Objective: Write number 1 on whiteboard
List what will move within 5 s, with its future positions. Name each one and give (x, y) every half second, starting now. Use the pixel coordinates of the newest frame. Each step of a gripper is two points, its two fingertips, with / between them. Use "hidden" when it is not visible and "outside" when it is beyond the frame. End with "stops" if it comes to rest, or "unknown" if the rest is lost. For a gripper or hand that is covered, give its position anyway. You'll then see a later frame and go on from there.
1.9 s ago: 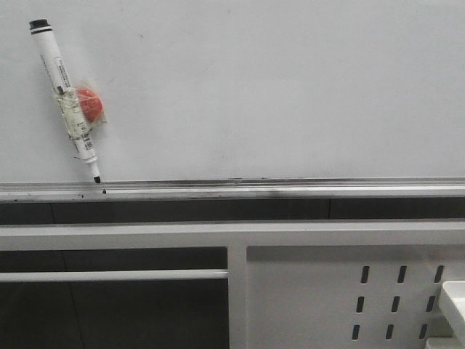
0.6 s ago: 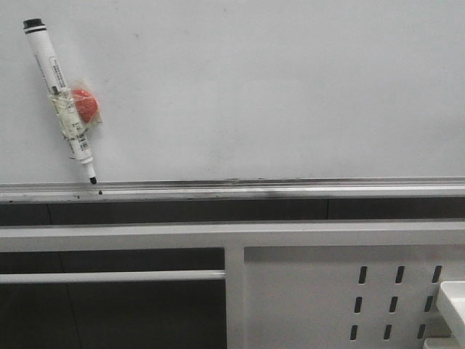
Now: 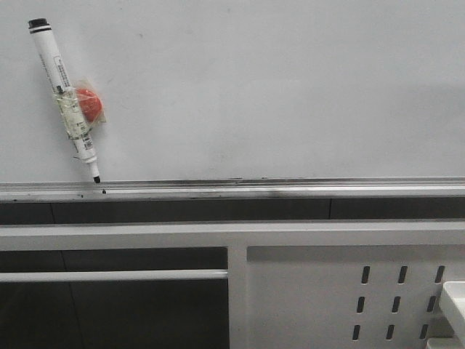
white marker with taped red magnet: (70, 100) (70, 100) (70, 100) (70, 100) (70, 100) (70, 100) (70, 100) (111, 110) (214, 143) (241, 131) (248, 100)
left black gripper: outside outside outside outside (98, 153)/(50, 147) (119, 137)/(62, 124) (110, 138)/(72, 131) (141, 155)/(113, 147) (216, 202)/(197, 181) (220, 181)/(208, 150) (235, 148)/(221, 114)
right black gripper: outside outside outside outside outside outside outside outside (406, 79)/(407, 55) (274, 97)/(277, 77) (252, 112)/(254, 90)

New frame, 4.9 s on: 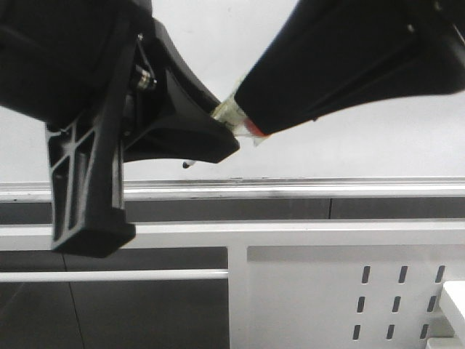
white marker with taped red magnet: (248, 100) (249, 101) (244, 93) (250, 71) (276, 50) (283, 31) (290, 13) (296, 29) (299, 98) (298, 106) (279, 98)
left black gripper: (235, 148)/(221, 113) (235, 148)/(221, 114) (229, 139)/(214, 105) (151, 85)/(134, 54) (48, 25)/(31, 0) outside outside outside outside outside outside
right black gripper: (250, 116)/(251, 95) (263, 94)/(266, 73) (265, 69)/(269, 50) (272, 47)/(277, 29) (295, 38)/(299, 20) outside outside outside (310, 102)/(314, 85) (314, 91)/(316, 73) (297, 76)/(299, 56)

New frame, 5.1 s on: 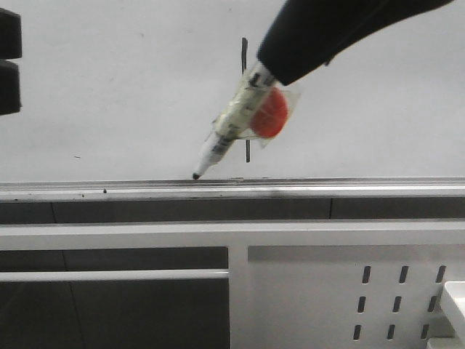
white marker with taped red magnet: (254, 95) (215, 75) (185, 63) (178, 62) (185, 62) (189, 66) (181, 64) (139, 56) (110, 56) (92, 75) (86, 90)
left black gripper: (19, 89)/(20, 36) (92, 106)/(83, 61) (151, 125)/(131, 81) (185, 127)/(157, 81) (196, 119)/(167, 75) (195, 121)/(168, 83) (186, 118)/(159, 88) (152, 101)/(124, 86) (132, 95)/(99, 85) (109, 135)/(104, 110) (107, 154)/(108, 126)
right black gripper: (271, 71)/(273, 49) (229, 48)/(231, 28) (196, 32)/(200, 13) (190, 30)/(194, 11) (197, 32)/(201, 13) (199, 34)/(203, 15) outside outside outside outside outside

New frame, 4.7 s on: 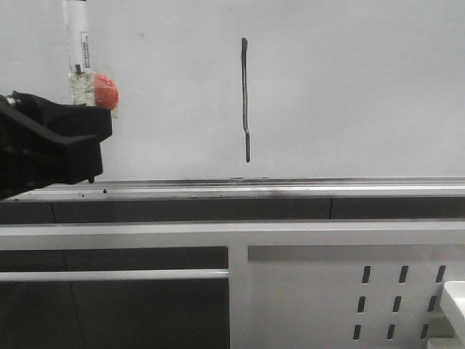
white marker with taped red magnet: (86, 84) (86, 93) (85, 102) (86, 103) (87, 104) (89, 107) stops
left black gripper: (100, 156)/(109, 122) (111, 153)/(108, 128) (122, 150)/(106, 133) (125, 149)/(107, 134) (127, 147)/(99, 129) (114, 152)/(92, 129) (93, 164)/(93, 147) (101, 170)/(79, 161) (109, 137)/(82, 129) (113, 93)/(87, 82) outside

